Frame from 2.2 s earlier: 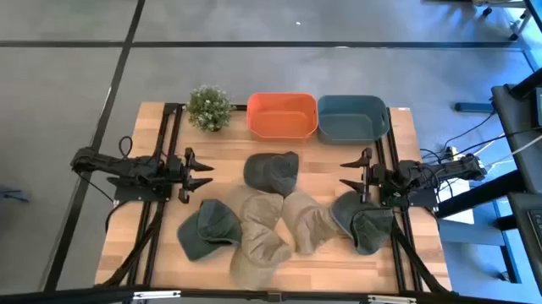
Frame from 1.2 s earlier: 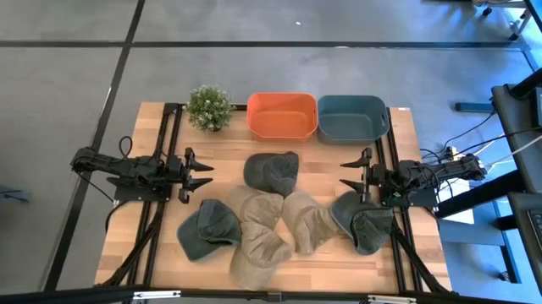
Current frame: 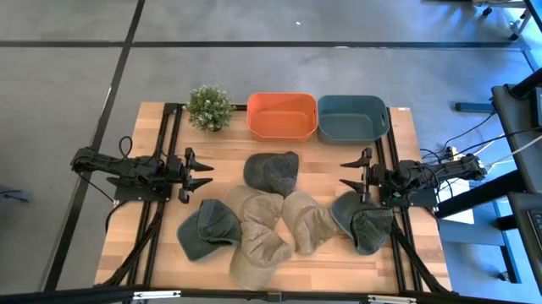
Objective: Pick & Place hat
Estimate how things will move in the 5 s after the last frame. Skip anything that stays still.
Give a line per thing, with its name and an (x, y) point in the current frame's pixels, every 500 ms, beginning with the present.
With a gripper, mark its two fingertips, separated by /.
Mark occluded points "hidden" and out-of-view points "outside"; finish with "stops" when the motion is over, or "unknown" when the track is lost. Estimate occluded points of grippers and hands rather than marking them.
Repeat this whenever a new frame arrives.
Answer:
robot's right gripper: (339, 180)/(340, 166) (339, 180)/(340, 166) (339, 180)/(340, 166) (339, 180)/(340, 166) (340, 180)/(340, 167) (340, 178)/(340, 166) (344, 171)/(344, 159) (341, 178)/(340, 162) (345, 225)/(340, 212) (367, 255)/(369, 242) (383, 258)/(381, 246)

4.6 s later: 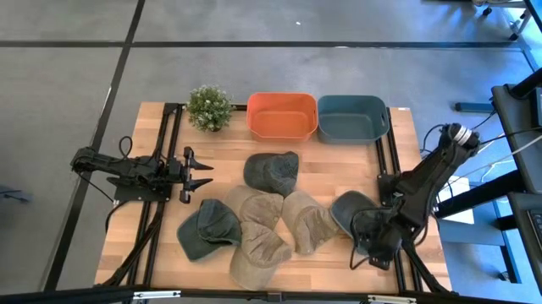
dark green cap: (362, 222) (362, 222) (362, 222) (361, 221) (360, 219) (354, 216) (332, 200) (309, 185) (315, 120) (344, 99) (363, 111)
robot's right gripper: (371, 257)/(373, 244) (385, 255)/(383, 245) (380, 248)/(376, 239) (381, 245)/(377, 237) (378, 240)/(375, 234) (376, 233)/(375, 231) (348, 227)/(348, 225) (322, 183)/(322, 180) (333, 110)/(335, 108) (364, 92)/(366, 92) (377, 111)/(379, 111)

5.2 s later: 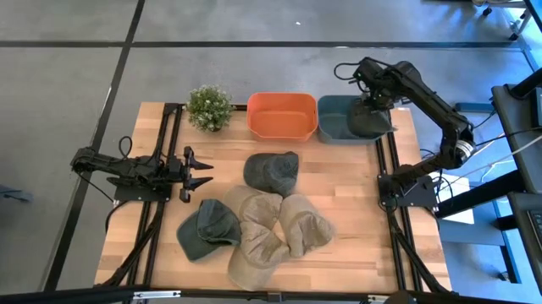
robot's right gripper: (375, 110)/(377, 109) (372, 106)/(374, 106) (372, 107)/(375, 107) (372, 106)/(375, 105) (369, 99)/(379, 99) (348, 87)/(358, 83) (309, 144)/(315, 135) (318, 186)/(323, 178) (322, 231)/(323, 221) stops

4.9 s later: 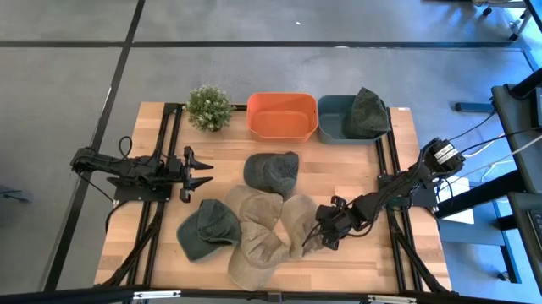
robot's right gripper: (321, 230)/(323, 221) (323, 223)/(323, 220) (327, 212)/(327, 212) (316, 210)/(316, 210) (311, 202)/(311, 201) (312, 206)/(311, 199) (322, 218)/(328, 208) (332, 219)/(339, 210) (333, 224)/(339, 216) (335, 223)/(341, 214) (328, 227)/(333, 223)

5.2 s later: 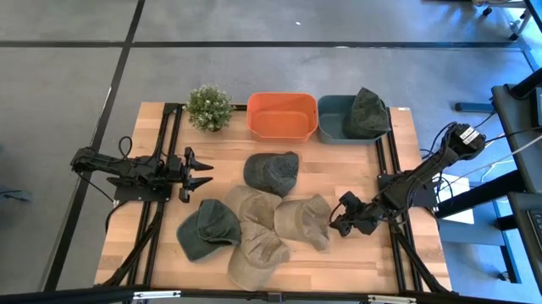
tan cap: (304, 221) (304, 221) (304, 221) (304, 221) (304, 221) (306, 212) (308, 168) (310, 124) (306, 113) (296, 110) (296, 108)
robot's right gripper: (329, 226)/(335, 221) (327, 226)/(334, 222) (327, 223)/(334, 221) (323, 216)/(327, 213) (326, 216)/(328, 215) (327, 204)/(327, 204) (321, 162)/(321, 162) (324, 109)/(325, 109) (322, 100)/(322, 100) (311, 96)/(311, 95) (304, 88)/(305, 88)

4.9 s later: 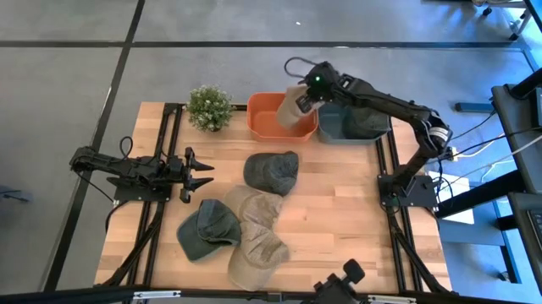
tan cap: (296, 106) (296, 117) (296, 128) (294, 124) (293, 119) (295, 112) (295, 106) (292, 102) (290, 101) (290, 101) (287, 104)
robot's left gripper: (214, 169)/(214, 179) (214, 169)/(214, 179) (214, 169)/(214, 179) (204, 158)/(203, 168) (233, 141)/(235, 150) (268, 133)/(272, 142) (274, 130)/(279, 138) (276, 131)/(282, 139) stops
robot's right gripper: (308, 90)/(308, 90) (296, 92)/(296, 92) (303, 110)/(304, 109) (305, 105)/(305, 105) (302, 103)/(302, 103) (302, 99)/(303, 99) (305, 85)/(306, 85) (303, 82)/(303, 81) (298, 81)/(299, 80) (298, 81)/(299, 80) (294, 88)/(294, 88)

